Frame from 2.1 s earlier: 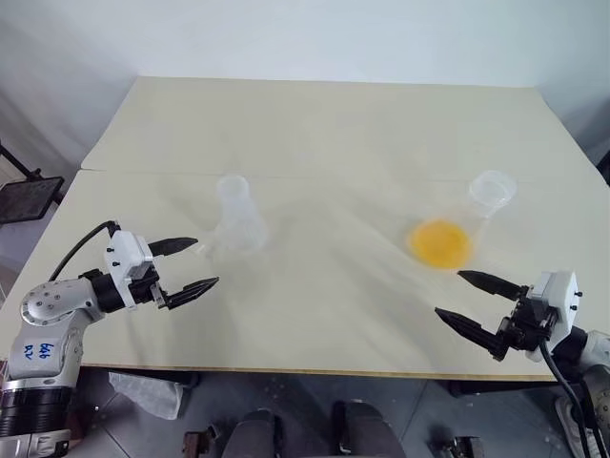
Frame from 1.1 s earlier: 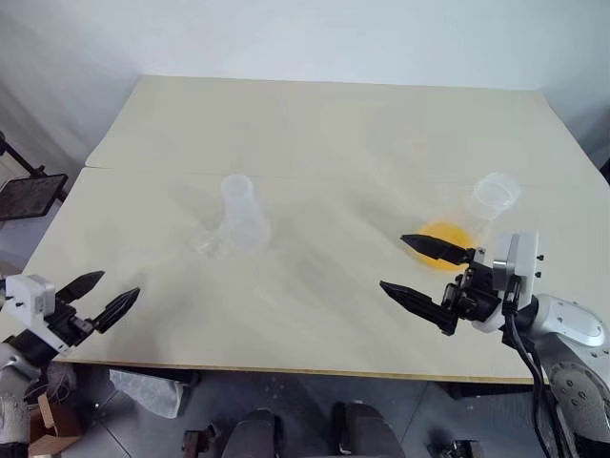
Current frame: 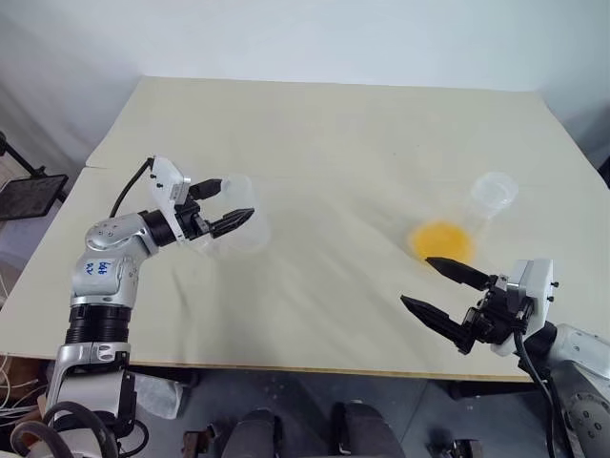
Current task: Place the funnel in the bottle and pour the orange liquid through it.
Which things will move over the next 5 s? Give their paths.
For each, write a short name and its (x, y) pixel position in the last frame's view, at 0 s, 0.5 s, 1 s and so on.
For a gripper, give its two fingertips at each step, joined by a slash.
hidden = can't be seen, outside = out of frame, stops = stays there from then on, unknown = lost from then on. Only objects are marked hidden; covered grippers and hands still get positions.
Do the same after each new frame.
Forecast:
frosted conical bottle: (241, 218) (241, 218) (259, 209) (325, 235) (338, 240) stops
left gripper: (235, 180)/(254, 210) (244, 179)/(262, 204) (260, 178)/(274, 197) (336, 204)/(343, 230) (353, 213)/(359, 240) (319, 194)/(328, 235) (214, 196)/(235, 228) (187, 215)/(212, 241) (186, 221)/(212, 244) (191, 224)/(217, 246) (203, 228)/(216, 240)
right gripper: (400, 297)/(425, 259) (400, 299)/(426, 261) (403, 301)/(431, 263) (423, 312)/(456, 279) (432, 319)/(468, 286) (428, 319)/(462, 284) (404, 300)/(434, 260) (388, 299)/(414, 257) (382, 302)/(406, 258) stops

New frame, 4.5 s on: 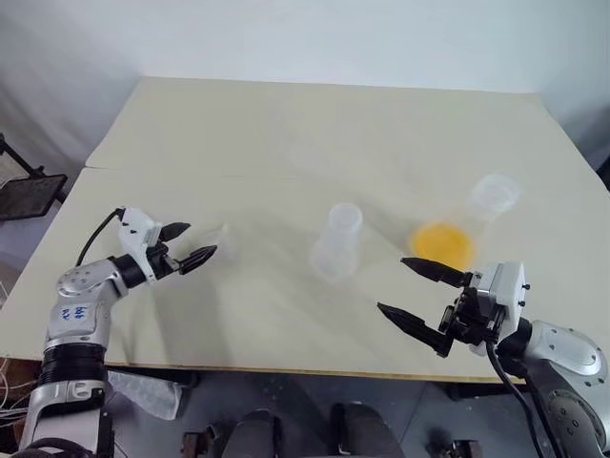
clear funnel: (208, 242) (208, 242) (215, 238) (256, 219) (308, 200) (320, 199) (330, 200) (343, 202) (357, 203) (349, 205) (349, 205)
left gripper: (191, 224)/(217, 246) (203, 228)/(216, 240) (213, 230)/(218, 234) (255, 212)/(258, 215) (304, 196)/(306, 199) (317, 193)/(318, 196) (327, 193)/(329, 197) (340, 198)/(342, 201) (348, 199)/(351, 204) (321, 145)/(319, 174) (288, 185)/(291, 234)
right gripper: (377, 304)/(400, 260) (377, 301)/(403, 258) (381, 302)/(407, 262) (392, 304)/(422, 265) (399, 306)/(432, 269) (398, 294)/(434, 254) (397, 287)/(435, 244) (393, 284)/(431, 244) (389, 285)/(427, 245) (400, 284)/(439, 247) (492, 283)/(549, 267)

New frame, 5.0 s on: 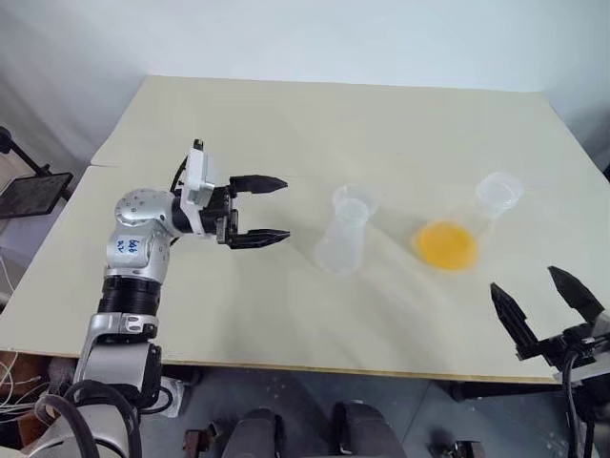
large clear conical flask: (460, 223) (460, 223) (460, 223) (460, 223) (460, 223) (460, 223) (452, 224) (450, 224) (448, 221) (430, 202) (410, 189)
left gripper: (288, 185)/(291, 234) (291, 187)/(299, 236) (291, 193)/(300, 241) (292, 191)/(301, 239) stops
right gripper: (492, 283)/(549, 267) (485, 258)/(538, 247) (472, 213)/(518, 211) (457, 202)/(502, 202) (448, 190)/(496, 189) (456, 186)/(498, 186) (438, 190)/(481, 188) (437, 189)/(478, 186) (441, 182)/(478, 180) (413, 170)/(449, 161) (382, 167)/(416, 148)

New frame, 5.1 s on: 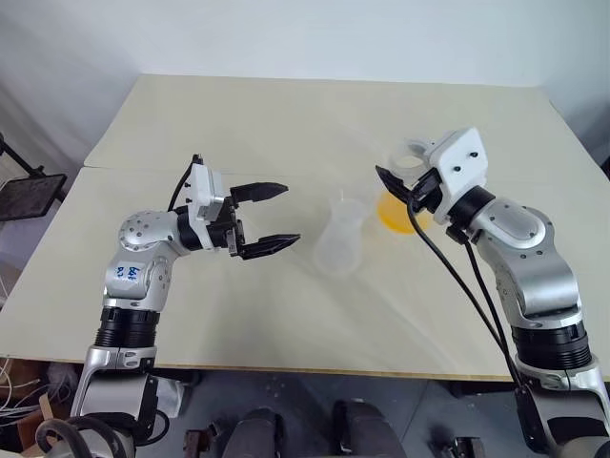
large clear conical flask: (406, 187) (408, 180) (415, 170) (418, 167) (421, 159) (422, 149) (423, 137) (423, 136) (423, 134) stops
left gripper: (289, 188)/(301, 236) (290, 187)/(303, 234) (294, 186)/(307, 233) (299, 188)/(313, 235) (303, 188)/(316, 235) stops
right gripper: (376, 166)/(410, 146) (371, 168)/(402, 137) (373, 166)/(394, 129) (367, 183)/(376, 141) (367, 184)/(370, 144) (367, 183)/(366, 143) (366, 175)/(363, 134) stops

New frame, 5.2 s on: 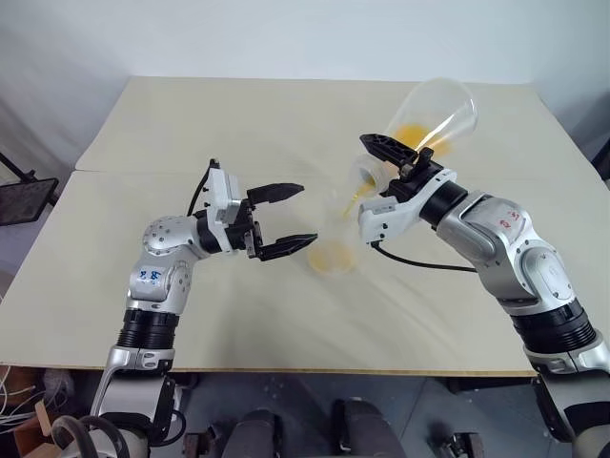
large clear conical flask: (421, 131) (421, 131) (422, 129) (423, 129) (425, 127) (425, 123) (426, 122) (426, 123) (425, 119) stops

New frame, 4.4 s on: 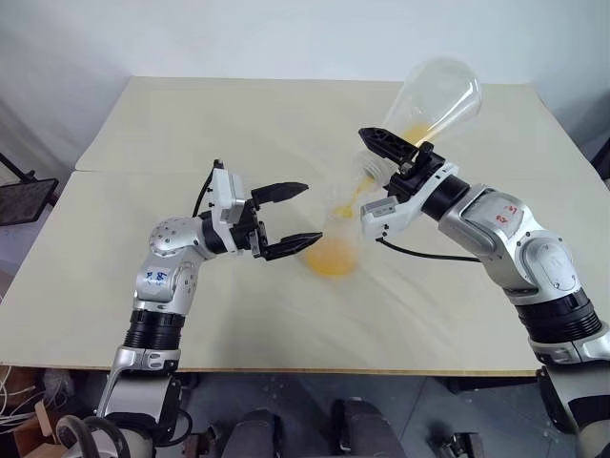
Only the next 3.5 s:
large clear conical flask: (425, 115) (425, 115) (426, 115) (426, 115) (431, 113) (453, 119) (465, 177) (458, 220)
right gripper: (363, 172)/(358, 131) (364, 173)/(359, 132) (365, 173)/(359, 132) (365, 174)/(359, 133) (371, 161)/(368, 119) (405, 121)/(426, 90) (446, 140)/(486, 132) (442, 183)/(486, 180)

